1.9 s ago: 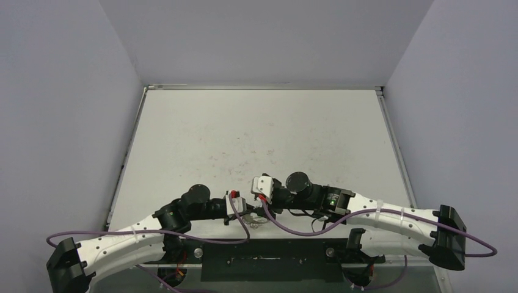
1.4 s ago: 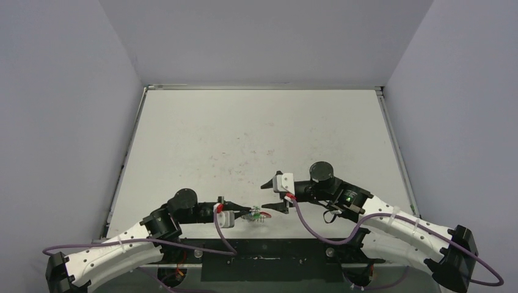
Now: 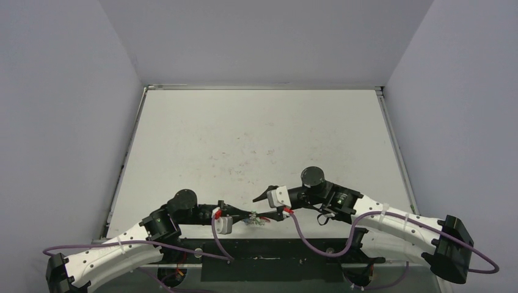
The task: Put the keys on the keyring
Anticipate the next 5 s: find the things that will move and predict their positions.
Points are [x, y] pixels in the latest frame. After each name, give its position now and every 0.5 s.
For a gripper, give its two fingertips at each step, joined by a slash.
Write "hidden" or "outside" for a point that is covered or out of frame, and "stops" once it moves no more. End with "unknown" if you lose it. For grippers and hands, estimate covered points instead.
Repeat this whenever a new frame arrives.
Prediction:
robot's left gripper: [251, 213]/[251, 216] [251, 214]/[251, 216] [251, 214]/[250, 217] [251, 214]/[250, 217] [251, 214]/[250, 217] [250, 216]/[250, 218] [250, 216]/[249, 219] [250, 213]/[250, 215] [250, 208]/[250, 214] [243, 196]/[245, 205] [246, 199]/[249, 210]
robot's right gripper: [255, 214]/[252, 201] [255, 213]/[252, 203] [254, 214]/[252, 207] [255, 214]/[253, 208] [256, 216]/[254, 209] [252, 218]/[250, 213] [251, 218]/[250, 216] [251, 214]/[250, 210] [251, 211]/[251, 208] stops

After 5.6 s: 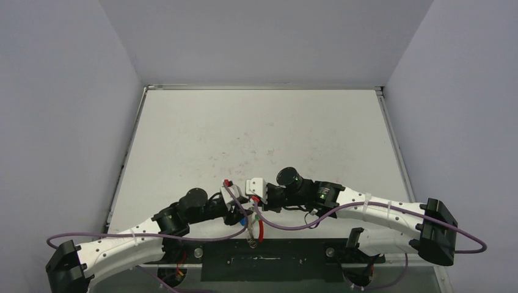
large metal keyring with red grip: [255, 226] [256, 224] [256, 224] [255, 222] [255, 219] [257, 219] [255, 220] [256, 221] [256, 221] [256, 222] [255, 209]
robot's left gripper: [249, 200]/[253, 210] [252, 202]/[255, 207] [252, 197]/[256, 204] [254, 200]/[255, 202] [253, 199]/[254, 201] [253, 198]/[254, 200] [253, 200]/[254, 201] stops
robot's right gripper: [253, 204]/[253, 202] [253, 204]/[253, 202] [253, 203]/[253, 201] [254, 202]/[254, 200] [256, 196]/[256, 195] [258, 192]/[258, 190] [259, 197]/[260, 191] [259, 202]/[261, 189] [256, 205]/[256, 195] [256, 204]/[256, 201] [254, 195]/[254, 193]

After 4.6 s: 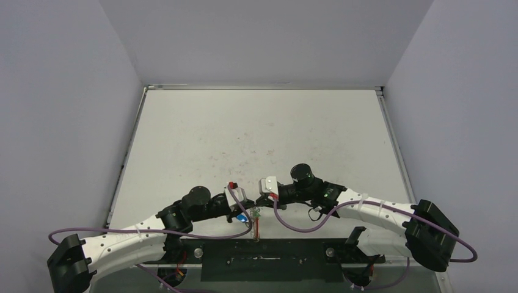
large metal keyring with red grip: [256, 223] [255, 203] [252, 216] stops
key with blue tag: [243, 219] hidden [246, 212] stops
robot's left gripper: [254, 202]/[254, 204] [249, 196]/[252, 204] [243, 193]/[247, 203] [251, 200]/[251, 203] stops
robot's right gripper: [256, 203]/[256, 201] [252, 196]/[252, 194] [253, 204]/[253, 202] [253, 205]/[253, 203] [253, 205]/[253, 203] [252, 207]/[252, 195] [255, 200]/[256, 188] [253, 205]/[253, 197] stops

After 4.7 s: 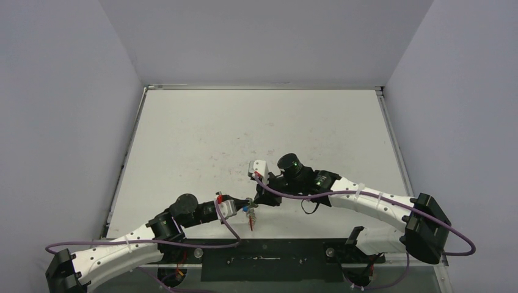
large metal keyring with red grip: [251, 216] [253, 215] [250, 215] [249, 215] [250, 216] [249, 216] [250, 213] [252, 207] [252, 197] [252, 188] [251, 187]
key with green tag: [250, 212] [250, 213] [249, 212] [248, 212] [249, 211] [248, 211] [249, 210] [252, 203] [253, 188] [252, 178] [251, 178]
robot's left gripper: [249, 201]/[249, 203] [249, 201]/[249, 203] [248, 201]/[249, 203] [249, 201]/[249, 203] [249, 202]/[249, 204] [248, 203]/[248, 205] [246, 200]/[247, 202] [246, 190]/[247, 192] [247, 170]/[249, 172] [232, 156]/[253, 162] [222, 188]/[238, 185]
robot's right gripper: [254, 201]/[254, 199] [254, 205]/[255, 200] [256, 206]/[257, 196] [254, 207]/[254, 204] [254, 206]/[254, 204] [252, 209]/[252, 206] [262, 202]/[271, 179] [275, 188]/[295, 173] [288, 178]/[313, 173] [279, 183]/[301, 181] [257, 180]/[269, 178]

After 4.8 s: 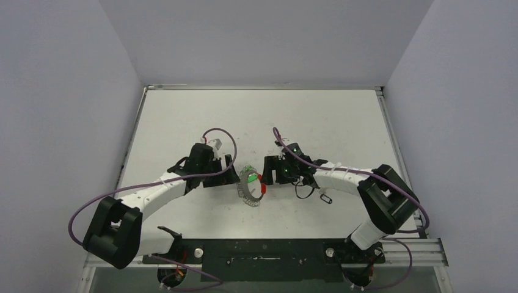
large metal keyring with red grip: [252, 186] [250, 188] [244, 187] [238, 187] [238, 188] [239, 188] [244, 189] [244, 190] [248, 194] stops
key with green tag: [252, 178] [250, 179] [248, 182] [246, 186] [246, 187] [245, 196] [245, 197] [245, 197] stops
key with green tag: [248, 169] [247, 170] [252, 172] [258, 175] [256, 172] hidden [264, 195] [263, 196] hidden [260, 209] [261, 208]
robot's left gripper: [221, 182]/[239, 180] [231, 183]/[241, 181] [250, 171]/[255, 171] [227, 164]/[241, 167] [212, 194]/[222, 192] [222, 184]/[224, 183] [217, 174]/[228, 174] [224, 191]/[229, 189] [232, 177]/[236, 177] [226, 173]/[235, 173] [222, 181]/[230, 182]
robot's right gripper: [261, 181]/[277, 179] [256, 181]/[262, 180] [247, 199]/[252, 199] [259, 188]/[274, 186] [254, 183]/[259, 182] [250, 203]/[255, 201] [263, 182]/[277, 180] [259, 193]/[265, 191] [254, 210]/[260, 208] [260, 201]/[273, 194] [256, 199]/[265, 195]

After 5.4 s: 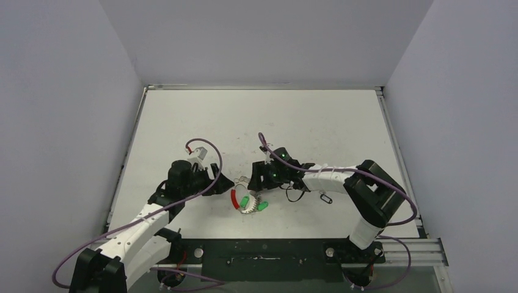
key with green tag: [261, 207] [261, 210] [251, 222] [251, 222] [251, 222] [251, 222] [251, 222] hidden hidden [252, 222] [252, 222]
robot's right gripper: [249, 188]/[260, 185] [253, 205]/[260, 204] [248, 217]/[255, 215] [256, 202]/[263, 192] [266, 219]/[265, 210] [257, 215]/[257, 209] [256, 211]/[255, 207] [256, 208]/[255, 205] [253, 207]/[252, 203] [251, 210]/[250, 205] [248, 212]/[248, 208]

